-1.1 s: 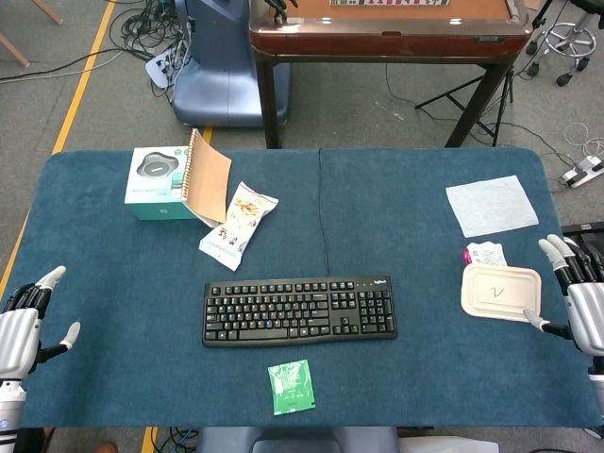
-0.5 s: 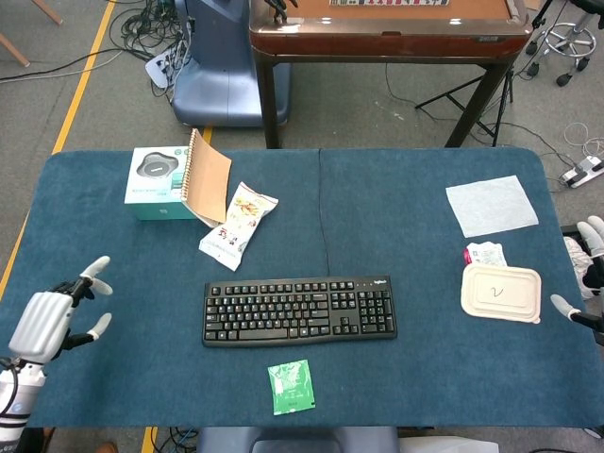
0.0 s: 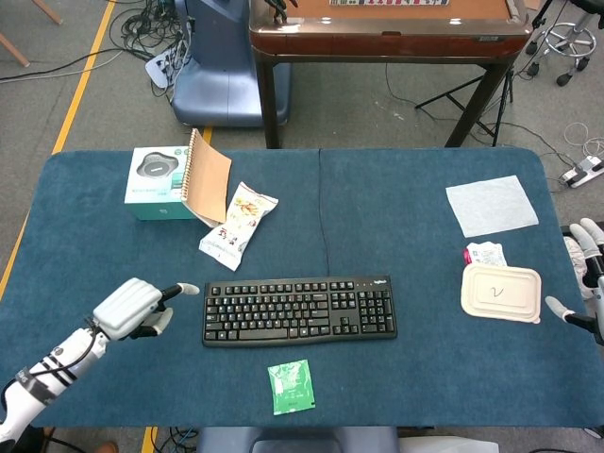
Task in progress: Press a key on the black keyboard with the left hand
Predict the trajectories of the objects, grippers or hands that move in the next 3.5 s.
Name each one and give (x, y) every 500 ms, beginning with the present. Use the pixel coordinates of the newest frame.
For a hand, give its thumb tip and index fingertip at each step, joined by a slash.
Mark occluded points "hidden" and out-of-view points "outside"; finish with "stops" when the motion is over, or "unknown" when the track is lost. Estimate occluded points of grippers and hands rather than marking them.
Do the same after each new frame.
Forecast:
left robot hand: (171, 310)/(198, 291) (206, 320)/(235, 307) (224, 327)/(252, 312) (226, 330)/(253, 316) (225, 330)/(252, 317) (216, 322)/(243, 304) (169, 295)/(187, 261) (104, 298)/(89, 246)
right robot hand: (547, 299)/(572, 226) (543, 301)/(566, 228) (544, 303)/(566, 230) (545, 304)/(569, 232) (546, 304)/(569, 232) (546, 305)/(570, 232) (545, 305)/(568, 233) (540, 307)/(560, 235)

